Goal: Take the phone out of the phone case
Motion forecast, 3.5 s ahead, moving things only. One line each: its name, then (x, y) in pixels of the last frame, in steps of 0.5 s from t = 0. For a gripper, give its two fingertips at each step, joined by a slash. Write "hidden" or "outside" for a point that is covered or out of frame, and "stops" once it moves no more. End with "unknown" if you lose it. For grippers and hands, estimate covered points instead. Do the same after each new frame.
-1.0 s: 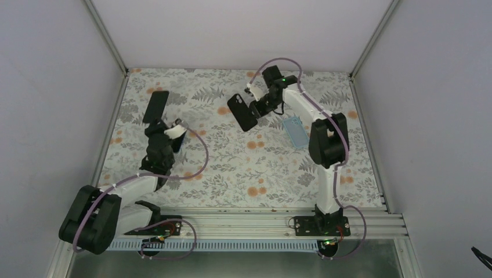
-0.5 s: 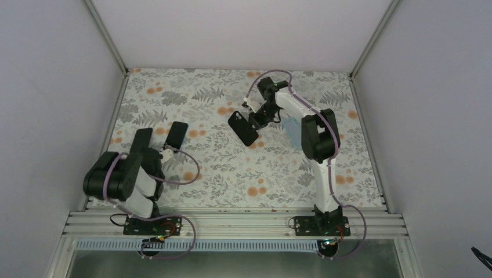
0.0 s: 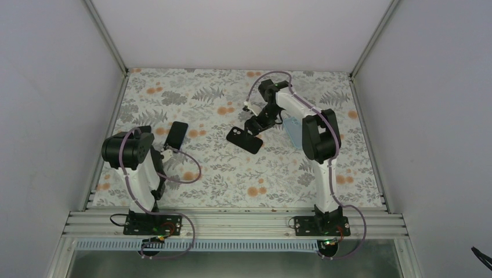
robot's left gripper: (142, 144)/(146, 153) (141, 134)/(147, 149) (147, 116)/(159, 134) (158, 125)/(170, 145) (158, 120)/(172, 138) (151, 123)/(166, 140) (138, 129)/(154, 146) (126, 88)/(154, 104)
robot's right gripper: (245, 138)/(257, 132) (245, 134)/(257, 126) (244, 128)/(256, 120) (244, 129)/(256, 121) (244, 128)/(256, 120) (244, 129)/(256, 120) (244, 128)/(256, 119) (276, 112)/(293, 99)

